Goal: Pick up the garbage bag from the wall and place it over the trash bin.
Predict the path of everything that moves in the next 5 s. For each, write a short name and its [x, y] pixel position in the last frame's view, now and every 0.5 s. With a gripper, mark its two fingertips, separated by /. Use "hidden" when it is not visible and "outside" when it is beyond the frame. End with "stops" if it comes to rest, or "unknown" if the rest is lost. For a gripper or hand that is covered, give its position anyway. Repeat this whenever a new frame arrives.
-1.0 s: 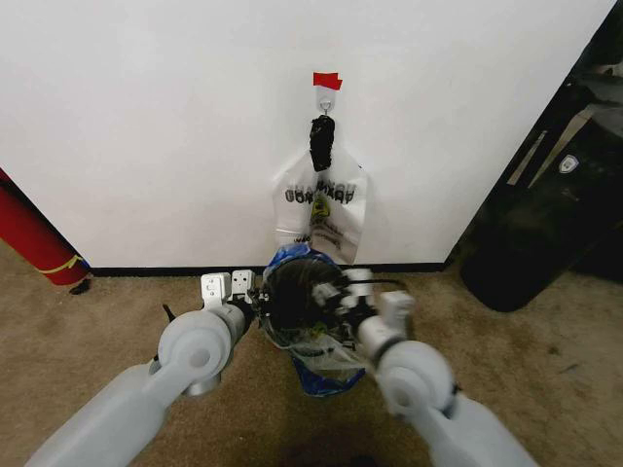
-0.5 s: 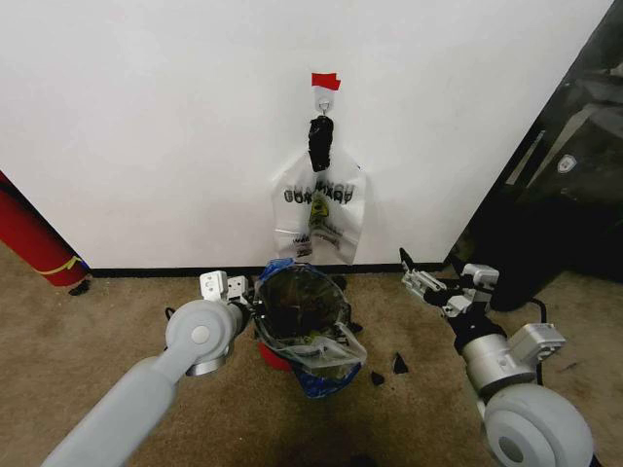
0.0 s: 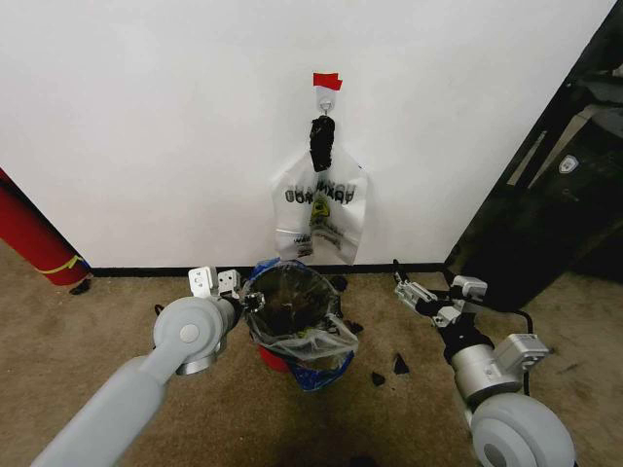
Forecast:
robot's left gripper: [244, 299]/[263, 294] [223, 265]/[262, 263] [169, 266]/[216, 266] [150, 303]/[202, 299] stops
robot's right gripper: [438, 269]/[397, 264] [450, 266]/[407, 263] [461, 294]/[412, 296] [475, 298]/[422, 299] stops

